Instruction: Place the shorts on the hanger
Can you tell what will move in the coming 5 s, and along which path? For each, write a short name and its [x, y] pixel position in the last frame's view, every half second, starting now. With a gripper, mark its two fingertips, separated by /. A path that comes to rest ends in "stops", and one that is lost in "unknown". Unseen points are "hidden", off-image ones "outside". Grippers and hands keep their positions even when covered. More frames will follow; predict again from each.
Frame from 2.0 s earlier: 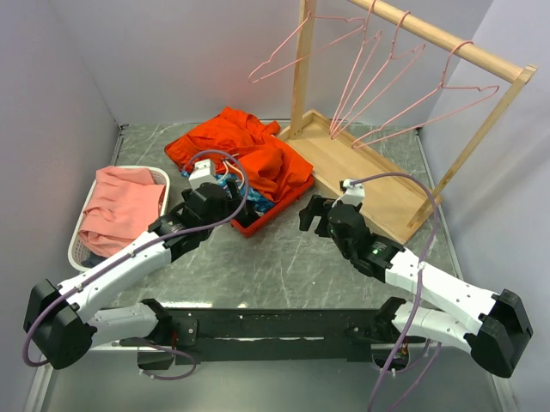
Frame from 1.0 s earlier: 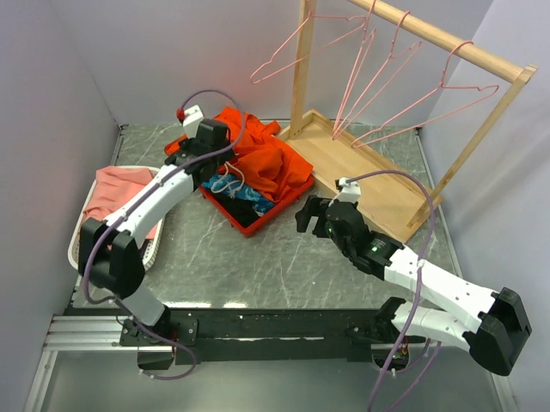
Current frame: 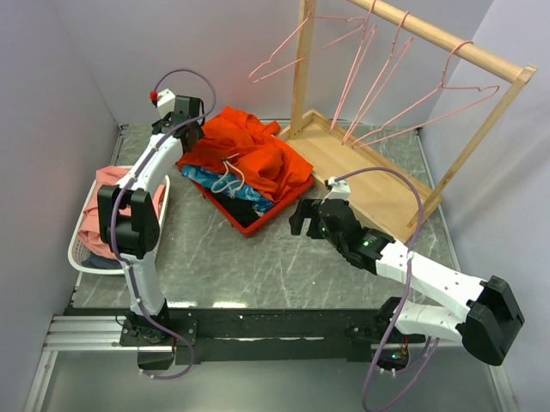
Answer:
orange shorts: [244, 151] [244, 151] [244, 151] [245, 150] [233, 160] [229, 168] [228, 173] [229, 170] [230, 145] [236, 161] [248, 210]
robot's left gripper: [174, 146]/[191, 136] [177, 140]/[192, 132] [184, 146]/[184, 146] [183, 118]/[183, 118] [183, 209]/[183, 209] [177, 226]/[177, 226] [175, 225]/[175, 225] [165, 202]/[165, 202] [117, 105]/[117, 105] [114, 51]/[114, 51] [190, 159]/[190, 159]
robot's right gripper: [291, 219]/[318, 220] [291, 219]/[318, 220] [290, 218]/[317, 219] [279, 197]/[307, 198] [252, 173]/[282, 174] [243, 154]/[274, 152] [234, 158]/[263, 154] [258, 161]/[258, 161] [266, 108]/[266, 108] [290, 82]/[291, 82] [299, 180]/[300, 180]

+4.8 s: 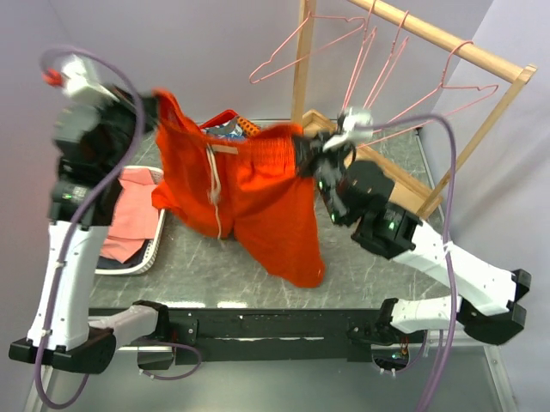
orange shorts: [244, 190] [253, 237] [254, 247] stops
pink wire hanger: [434, 101] [434, 101] [434, 101] [434, 101] [434, 101] [436, 93] [432, 110] [389, 172] [328, 231] [289, 253] [275, 254]
robot's left gripper: [157, 97]/[157, 97] [206, 209]/[206, 209] [209, 209]/[209, 209] [207, 207]/[207, 207] [208, 208]/[208, 208] [209, 208]/[209, 208] [209, 208]/[209, 208] [207, 207]/[207, 207] [208, 206]/[208, 206] [220, 205]/[220, 205] [223, 201]/[223, 201]
robot's right gripper: [296, 133]/[297, 133] [290, 212]/[313, 214] [346, 148]/[366, 164] [378, 122]/[395, 142] [380, 106]/[392, 120] [388, 108]/[388, 109] [391, 124]/[391, 125] [356, 198]/[356, 198] [310, 268]/[311, 268] [295, 293]/[295, 293] [279, 292]/[279, 292]

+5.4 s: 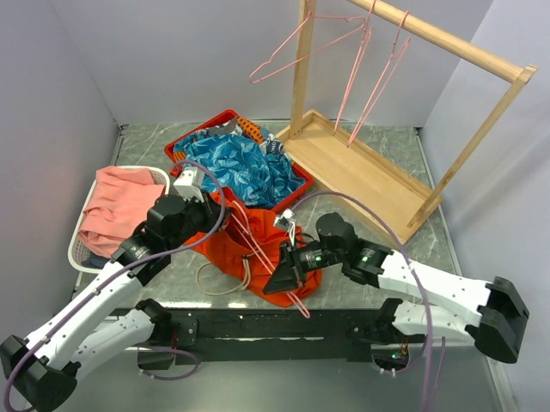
pink wire hanger: [266, 254] [254, 255] [251, 254] [250, 253] [248, 253] [247, 253] [247, 253] [246, 252] [247, 242] [250, 229] [255, 225]
robot's left gripper: [229, 209]/[230, 209] [213, 214]/[225, 214] [214, 224]/[225, 227] [218, 214]/[231, 223] [235, 225]/[247, 236] [242, 219]/[242, 219] [238, 214]/[238, 214] [236, 212]/[236, 212] [230, 205]/[230, 205] [226, 189]/[226, 189] [227, 188]/[227, 188]
robot's right gripper: [263, 291]/[263, 291] [251, 287]/[251, 287] [250, 285]/[250, 285] [249, 285]/[249, 285] [246, 284]/[246, 284] [247, 283]/[247, 283] [261, 243]/[275, 241] [288, 229]/[303, 233] [298, 234]/[298, 234] [311, 237]/[311, 237] [326, 236]/[326, 236]

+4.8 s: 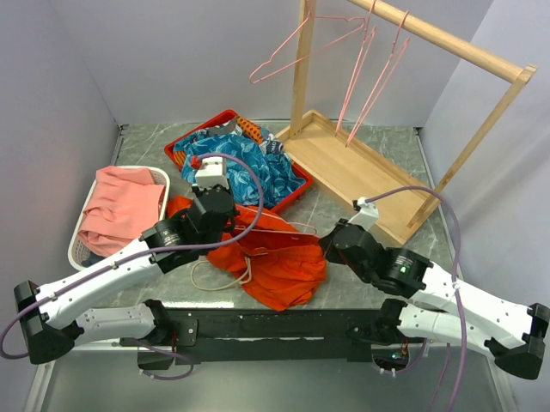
orange shorts: [259, 249] [261, 248] [265, 241] [277, 243] [282, 249] [282, 249] [282, 249] [279, 247] [306, 235] [335, 214] [368, 188]
pink wire hanger: [253, 227] [257, 223] [266, 210] [271, 205] [285, 232] [286, 232] [291, 229] [310, 213] [363, 201] [394, 174] [418, 140]
robot's left gripper: [227, 187]/[227, 187] [227, 190]/[227, 190] [254, 175]/[254, 175] [264, 163]/[264, 163] [283, 194]/[283, 194] [282, 195]/[282, 195] [276, 186]/[296, 196] [262, 178]/[298, 196] [246, 172]/[281, 188] [250, 173]/[284, 190] [265, 173]/[299, 192]
robot's right gripper: [322, 240]/[322, 240] [326, 225]/[326, 225] [306, 195]/[306, 195] [328, 200]/[351, 191] [301, 258]/[320, 238] [299, 267]/[309, 256] [305, 261]/[306, 260] [325, 259]/[326, 259] [363, 250]/[365, 250] [381, 220]/[383, 220] [400, 184]/[402, 185]

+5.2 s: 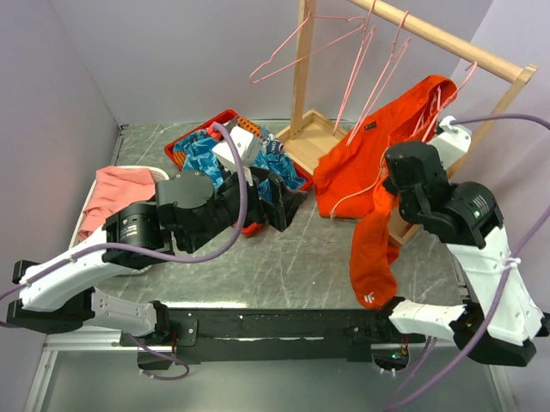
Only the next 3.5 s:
orange shorts: [383, 176] [386, 168] [391, 170] [392, 173] stops
pink wire hanger: [429, 125] [434, 109] [439, 109] [439, 115] stops
robot's left gripper: [271, 173]/[306, 193] [271, 172]/[305, 192] [274, 174]/[309, 195] [274, 174]/[308, 195] [263, 179]/[298, 198] [256, 194]/[289, 207] [221, 215]/[252, 215] [209, 231]/[238, 226]
robot's right gripper: [398, 169]/[400, 170] [404, 145]/[406, 146] [411, 140]/[413, 142] [410, 146]/[412, 147] [395, 141]/[417, 157] [407, 163]/[434, 180] [316, 167]/[345, 168] [271, 220]/[300, 216]

